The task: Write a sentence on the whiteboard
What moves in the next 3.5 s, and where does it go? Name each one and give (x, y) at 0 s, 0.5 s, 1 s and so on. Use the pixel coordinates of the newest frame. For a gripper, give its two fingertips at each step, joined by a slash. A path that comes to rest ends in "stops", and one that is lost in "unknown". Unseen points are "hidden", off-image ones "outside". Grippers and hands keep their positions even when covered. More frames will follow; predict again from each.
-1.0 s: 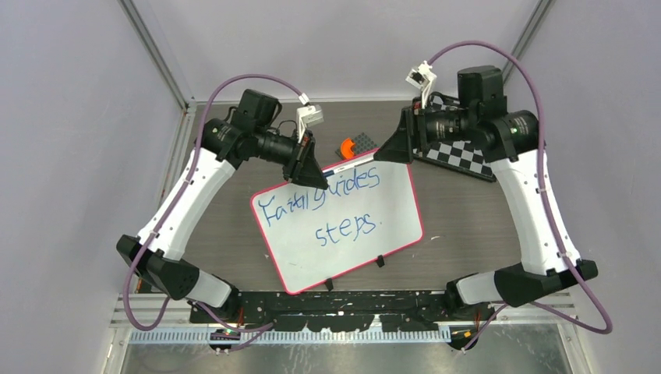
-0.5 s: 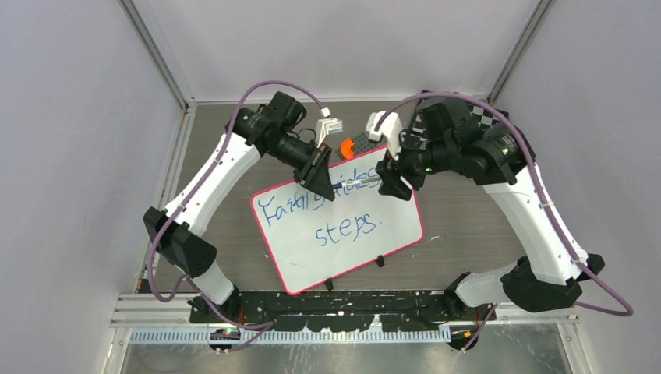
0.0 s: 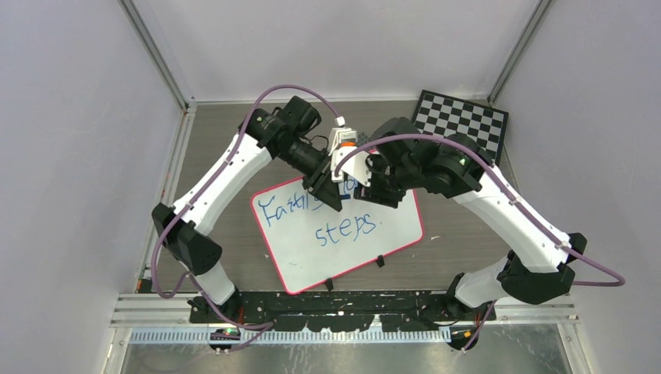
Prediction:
white marker with blue cap: (367, 194) (386, 173) (419, 157) (482, 183) (482, 197) (485, 192) stops
robot's left gripper: (340, 206)/(341, 207) (340, 204)/(341, 207) (305, 155)/(320, 166) (249, 136)/(272, 138) (236, 152)/(260, 152) (234, 152)/(258, 154) (233, 155)/(257, 157) (208, 141)/(232, 137)
robot's right gripper: (373, 198)/(375, 178) (373, 196)/(373, 194) (435, 157)/(437, 155) (481, 193)/(483, 193) (483, 206)/(485, 206) (485, 197)/(489, 196) (483, 196)/(494, 195) (480, 153)/(505, 150)

